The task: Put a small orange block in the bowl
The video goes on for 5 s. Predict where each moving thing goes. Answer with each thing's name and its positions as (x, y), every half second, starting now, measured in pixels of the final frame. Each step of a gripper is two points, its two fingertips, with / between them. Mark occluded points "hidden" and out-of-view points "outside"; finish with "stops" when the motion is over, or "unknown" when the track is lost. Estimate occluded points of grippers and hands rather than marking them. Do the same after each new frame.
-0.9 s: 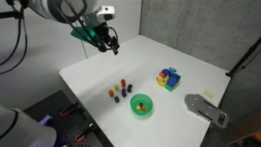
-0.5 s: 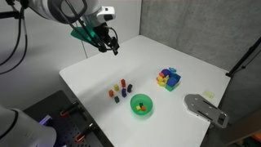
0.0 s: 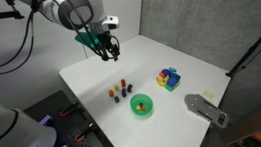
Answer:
gripper: (116, 61)/(106, 55) (117, 69)/(108, 62) (120, 75)/(112, 68) (122, 78)/(115, 71) (122, 81)/(116, 74) (124, 82)/(119, 76) (124, 83)/(120, 79) (125, 81)/(123, 79) (129, 79)/(127, 77) (139, 86)/(137, 83) (143, 101)/(142, 97)

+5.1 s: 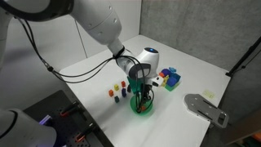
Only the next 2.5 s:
gripper: (144, 103)/(143, 100) (143, 108)/(142, 105) (143, 106)/(140, 99) (140, 90)/(134, 82) (128, 80)/(121, 72) (120, 68)/(112, 60)

